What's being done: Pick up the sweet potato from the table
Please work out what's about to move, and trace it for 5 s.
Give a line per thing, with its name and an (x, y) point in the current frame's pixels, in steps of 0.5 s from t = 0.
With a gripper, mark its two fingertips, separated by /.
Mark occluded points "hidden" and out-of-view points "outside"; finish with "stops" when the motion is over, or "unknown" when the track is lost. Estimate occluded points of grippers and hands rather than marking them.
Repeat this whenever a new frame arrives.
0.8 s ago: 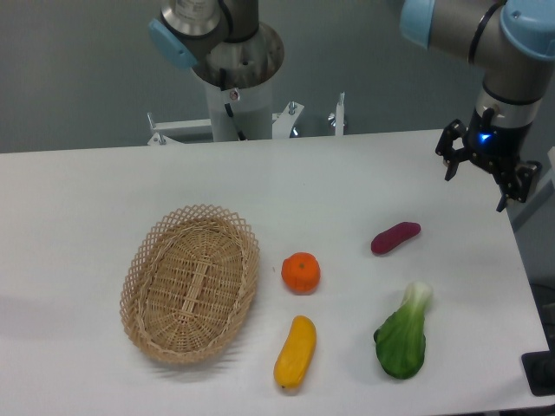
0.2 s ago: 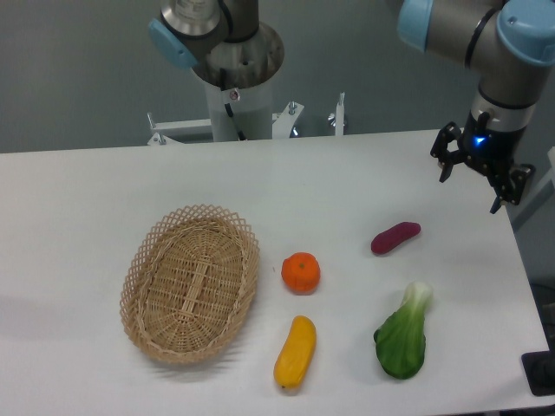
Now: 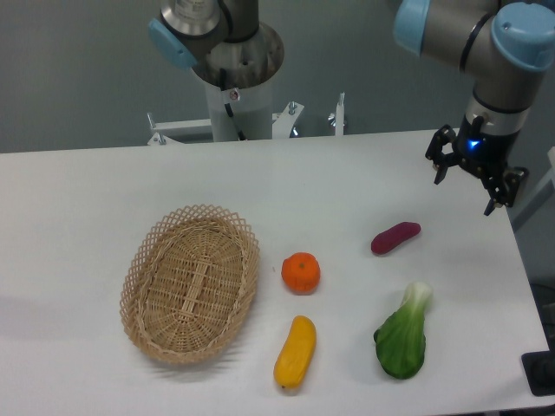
purple sweet potato: (395, 237) (395, 237) (395, 237) (395, 237) (395, 237) (394, 246) (394, 256) (393, 263) (392, 265) stops
gripper: (486, 210)/(440, 182) (466, 225)/(423, 199) (434, 248)/(396, 221) (413, 242)/(383, 211) (408, 247)/(379, 217) (399, 238)/(394, 232) (417, 251)/(410, 246) (399, 266)/(389, 262) (397, 266)/(386, 262) (401, 268)/(390, 264) (402, 268)/(391, 264)

